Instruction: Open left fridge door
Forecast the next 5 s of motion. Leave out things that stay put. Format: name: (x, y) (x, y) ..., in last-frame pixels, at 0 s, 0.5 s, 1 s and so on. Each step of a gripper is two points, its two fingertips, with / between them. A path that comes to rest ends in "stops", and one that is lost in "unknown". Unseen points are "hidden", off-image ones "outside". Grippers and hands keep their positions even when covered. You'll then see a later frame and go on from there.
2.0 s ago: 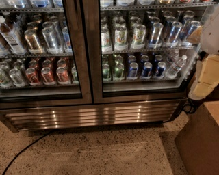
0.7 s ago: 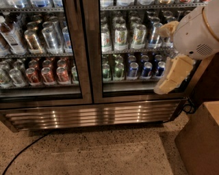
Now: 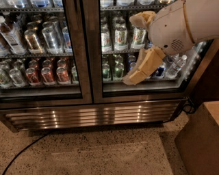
robot gripper: (130, 19)/(124, 81) (122, 16)/(113, 75) (114, 13)/(103, 68) (107, 9)/(92, 62) (104, 8)/(89, 59) (99, 7)/(84, 56) (91, 7)/(77, 54) (86, 7)/(73, 52) (82, 4)/(68, 48) (78, 4)/(65, 44) (75, 4)/(63, 42)

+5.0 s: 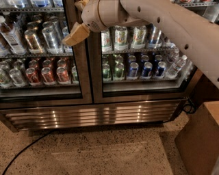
robot gripper: (75, 4)/(63, 42) (75, 4)/(60, 40) (75, 2)/(58, 38) (74, 4)/(59, 30) (71, 6)/(62, 18) (69, 7)/(62, 16) (67, 8)/(63, 14) (67, 8)/(63, 14) (65, 9)/(63, 14) stops

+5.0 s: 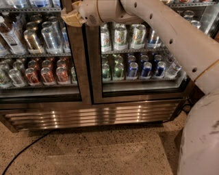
steel-framed glass fridge door: (44, 55) (44, 54) (44, 55) (44, 55) (43, 56) (43, 56) (43, 56) (43, 56) (42, 58) (38, 67) (29, 87)
robot gripper: (64, 10)/(62, 14) (71, 4)/(57, 34) (72, 3)/(55, 39) (67, 6)/(53, 35) (56, 14)/(52, 25) (55, 15)/(51, 29) (58, 11)/(50, 41) (64, 7)/(51, 46) (72, 4)/(50, 55) (90, 13)/(62, 72) (101, 15)/(69, 72)

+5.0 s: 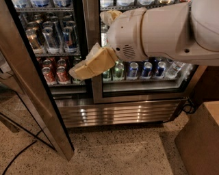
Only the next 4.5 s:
steel-framed glass fridge door: (29, 87) (28, 89) (27, 91) (25, 105) (21, 121) (15, 139) (7, 147) (1, 150) hidden hidden
robot gripper: (101, 15)/(69, 72) (83, 20)/(59, 71) (39, 39)/(32, 68) (22, 58)/(19, 69) (11, 66)/(10, 71) (3, 69)/(2, 75) (0, 71)/(0, 78) (33, 68)/(35, 98) (80, 77)/(80, 106) (87, 62)/(90, 124)

